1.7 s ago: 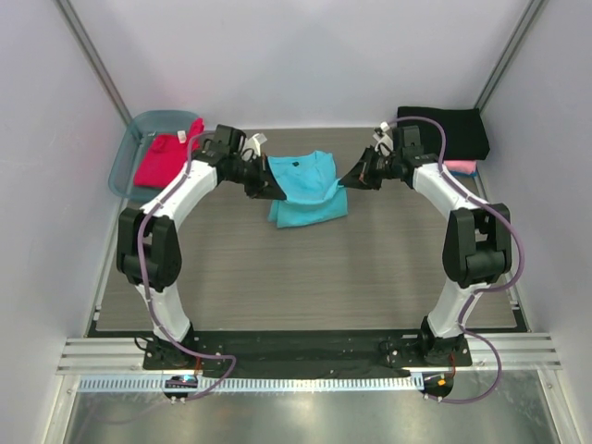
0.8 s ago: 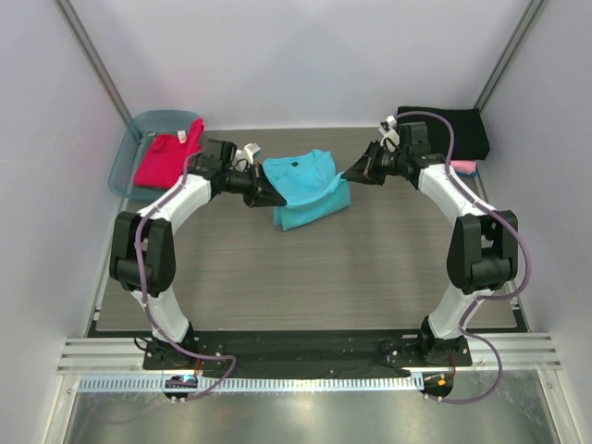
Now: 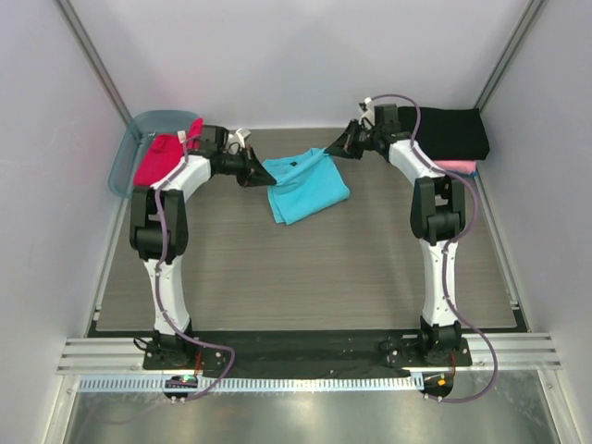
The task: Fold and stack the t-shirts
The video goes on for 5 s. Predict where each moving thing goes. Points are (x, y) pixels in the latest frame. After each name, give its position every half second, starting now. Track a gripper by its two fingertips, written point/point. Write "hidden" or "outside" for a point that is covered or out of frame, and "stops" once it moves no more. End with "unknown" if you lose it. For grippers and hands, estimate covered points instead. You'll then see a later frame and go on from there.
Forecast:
turquoise t-shirt: (306, 186) (305, 177) (302, 167) (302, 166) (303, 169) (307, 174) (293, 196) (282, 210) (282, 216) (279, 238) (277, 255)
robot's left gripper: (276, 182)/(276, 182) (274, 176)/(274, 176) (252, 156)/(269, 150) (263, 165)/(282, 162) (286, 184)/(299, 181) (293, 192)/(301, 192) (275, 219)/(282, 221) (263, 235)/(270, 239) (266, 241)/(269, 249) (265, 255)/(265, 265) (257, 273)/(255, 287)
robot's right gripper: (327, 152)/(327, 153) (320, 146)/(320, 146) (314, 122)/(325, 126) (336, 130)/(350, 135) (335, 153)/(347, 160) (337, 171)/(347, 179) (343, 207)/(355, 216) (349, 215)/(363, 219) (361, 200)/(376, 203) (370, 208)/(386, 211) (370, 213)/(386, 217)

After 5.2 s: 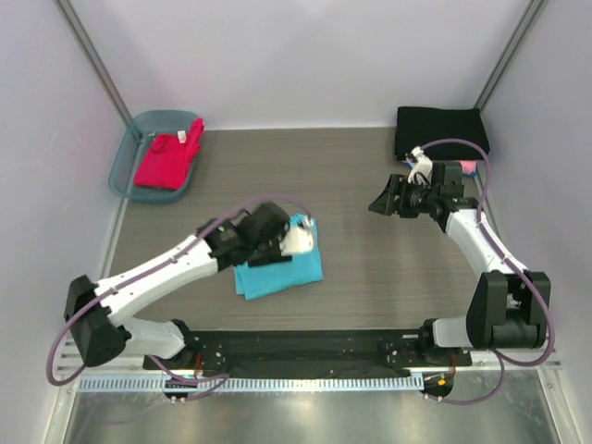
turquoise t-shirt: (277, 256) (277, 256) (277, 256) (277, 256) (277, 256) (277, 256) (277, 256) (276, 255) (276, 252) (277, 250) (280, 241)
robot's left gripper: (257, 228)/(262, 251) (213, 211)/(233, 213) (222, 231)/(236, 224) (225, 236)/(239, 230) (229, 237)/(239, 232) (230, 239)/(240, 234) (236, 238)/(244, 234) (241, 235)/(241, 235) (243, 224)/(243, 224) (248, 220)/(248, 220) (251, 207)/(251, 207)
robot's right gripper: (370, 208)/(386, 209) (325, 208)/(336, 201) (309, 208)/(317, 201) (296, 214)/(303, 206) (291, 221)/(297, 213) (292, 221)/(297, 214) (295, 224)/(298, 220) (299, 224)/(299, 224) (307, 222)/(308, 222) (315, 230)/(315, 230) (319, 215)/(319, 214)

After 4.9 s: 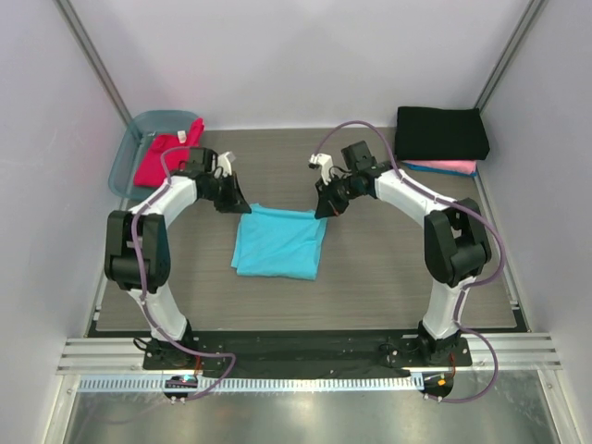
turquoise t-shirt: (279, 243) (282, 230) (282, 239) (284, 249) (285, 250) (282, 241) (280, 231) (281, 227) stops
robot's left gripper: (250, 211)/(250, 211) (258, 194)/(258, 194) (255, 208)/(255, 208) (253, 240)/(253, 240) (251, 240)/(251, 240) (251, 213)/(251, 213) (250, 202)/(250, 202) (237, 191)/(247, 187) (242, 192)/(252, 189) (253, 222)/(260, 219) (251, 228)/(258, 226)
robot's right gripper: (317, 216)/(317, 215) (321, 211)/(322, 211) (324, 220)/(324, 220) (329, 256)/(329, 256) (329, 252)/(329, 252) (323, 210)/(324, 210) (314, 198)/(314, 198) (308, 187)/(317, 180) (338, 175)/(347, 178) (326, 193)/(332, 199) (318, 211)/(326, 216)

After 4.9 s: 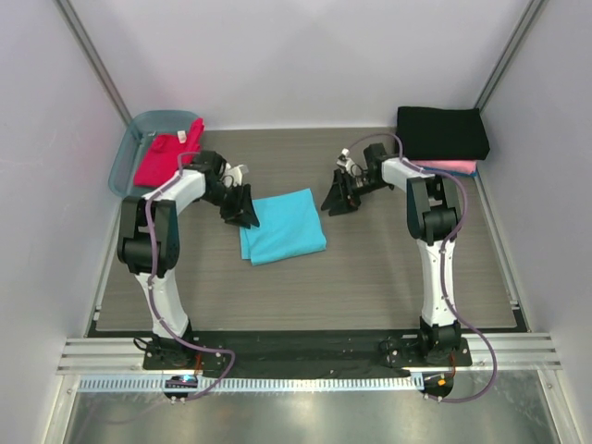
turquoise t-shirt: (281, 227) (281, 227) (280, 227) (315, 194) (346, 171) (375, 131) (393, 122) (420, 116) (424, 125) (431, 124) (434, 129)
robot's left gripper: (252, 227)/(259, 225) (253, 232)/(260, 231) (257, 236)/(264, 235) (254, 216)/(261, 216) (255, 209)/(262, 209) (256, 213)/(263, 213) (260, 215)/(267, 215) (262, 217)/(269, 216) (266, 219)/(273, 218) (270, 221)/(277, 221) (274, 219)/(281, 220)
robot's right gripper: (321, 210)/(329, 215) (307, 220)/(314, 225) (301, 223)/(303, 224) (325, 196)/(325, 196) (358, 163)/(359, 162) (385, 125)/(386, 124) (402, 110)/(403, 110) (433, 105)/(435, 104) (444, 111)/(445, 110) (464, 111)/(466, 111) (466, 106)/(492, 101)

